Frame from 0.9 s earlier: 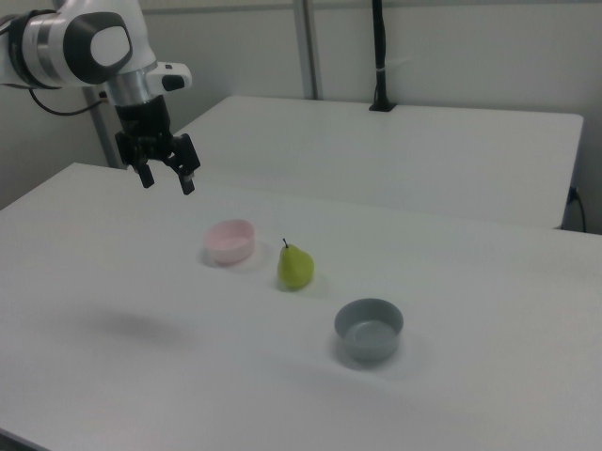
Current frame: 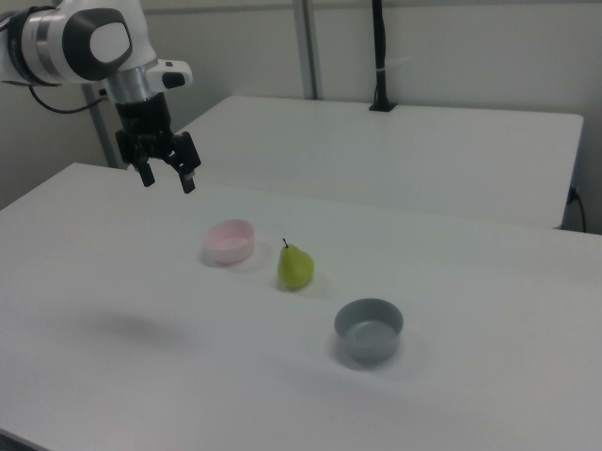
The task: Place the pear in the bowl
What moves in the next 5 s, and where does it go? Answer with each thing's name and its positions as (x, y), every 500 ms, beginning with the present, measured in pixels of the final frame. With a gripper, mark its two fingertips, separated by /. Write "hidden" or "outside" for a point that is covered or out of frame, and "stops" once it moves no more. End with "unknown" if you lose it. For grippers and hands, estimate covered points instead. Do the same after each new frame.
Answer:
green pear: (295, 268) (295, 268) (295, 268) (295, 268) (295, 268) (295, 263) (294, 250) (293, 236) (280, 223) (238, 212) (229, 221)
gripper: (189, 190)/(153, 185) (191, 191)/(154, 185) (219, 191)/(179, 188) (289, 218)/(250, 213) (307, 250)/(270, 245) (311, 261)/(276, 258) (305, 260)/(282, 259) (305, 253)/(283, 251) (285, 207)/(263, 206) (240, 203)/(219, 203) (233, 221)/(212, 220)

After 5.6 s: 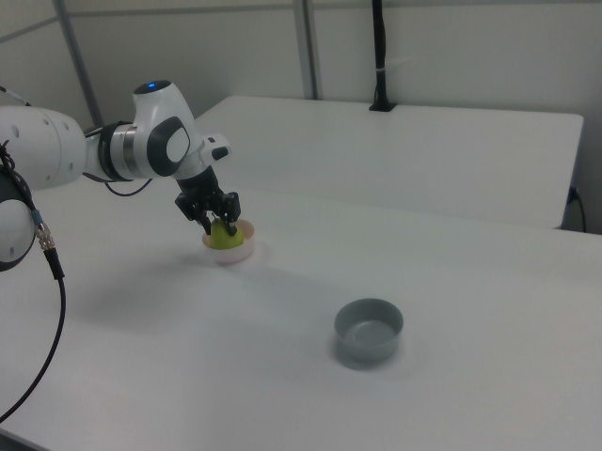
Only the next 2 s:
gripper: (233, 233)/(212, 233) (235, 211)/(201, 211) (231, 180)/(194, 179) (213, 180)/(174, 173) (203, 184)/(164, 177)

